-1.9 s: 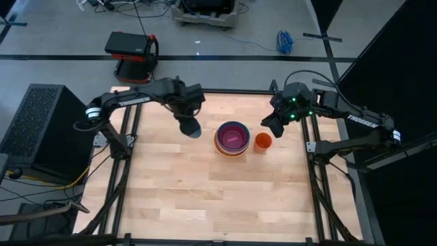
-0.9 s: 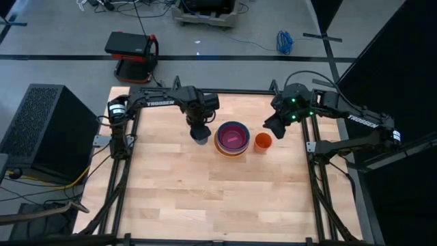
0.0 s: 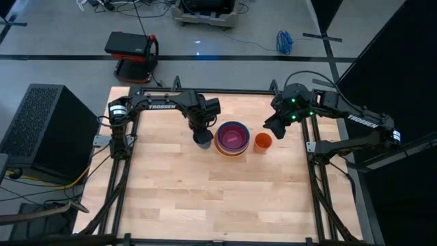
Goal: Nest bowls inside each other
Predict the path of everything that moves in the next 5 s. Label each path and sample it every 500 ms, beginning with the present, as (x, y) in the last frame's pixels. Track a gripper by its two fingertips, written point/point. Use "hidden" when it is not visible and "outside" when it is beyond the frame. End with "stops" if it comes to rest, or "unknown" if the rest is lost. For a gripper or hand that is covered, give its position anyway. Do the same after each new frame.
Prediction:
robot's left gripper: (200, 134)/(200, 134) (197, 136)/(197, 136) (197, 140)/(197, 140) (198, 138)/(199, 140) (201, 137)/(203, 140) (202, 137)/(203, 139) (198, 134)/(202, 141) (202, 122)/(207, 130) (209, 117)/(212, 125) (216, 108)/(217, 117) (193, 100)/(193, 108)
robot's right gripper: (264, 126)/(265, 123) (264, 126)/(265, 123) (264, 127)/(265, 123) (264, 126)/(265, 123) (264, 126)/(265, 123) (264, 125)/(266, 122) (264, 125)/(266, 122) (264, 125)/(265, 121) (264, 125)/(265, 121) (261, 117)/(261, 113) (283, 105)/(279, 100)

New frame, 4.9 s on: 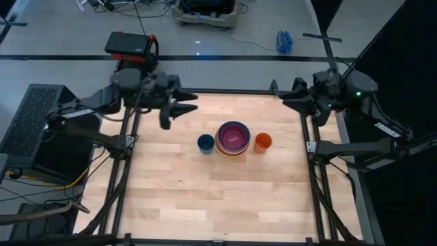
robot's left gripper: (198, 98)/(198, 107) (177, 106)/(175, 113) (171, 121)/(169, 126) (163, 129)/(162, 132) (162, 139)/(162, 140) (166, 143)/(166, 143) (169, 146)/(169, 146) stops
robot's right gripper: (282, 102)/(279, 97) (278, 125)/(276, 122) (290, 133)/(288, 131) (288, 140)/(288, 140) (278, 153)/(278, 153) (278, 155)/(278, 155) (280, 153)/(280, 153) (278, 153)/(278, 153) (272, 154)/(272, 154) (267, 156)/(267, 156) (268, 159)/(268, 159)

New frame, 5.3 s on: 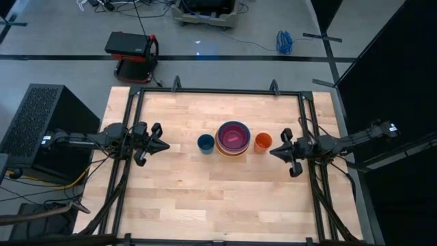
robot's right gripper: (270, 152)/(270, 152) (277, 149)/(277, 149) (279, 148)/(279, 148) (276, 152)/(276, 152) (276, 155)/(276, 155) stops

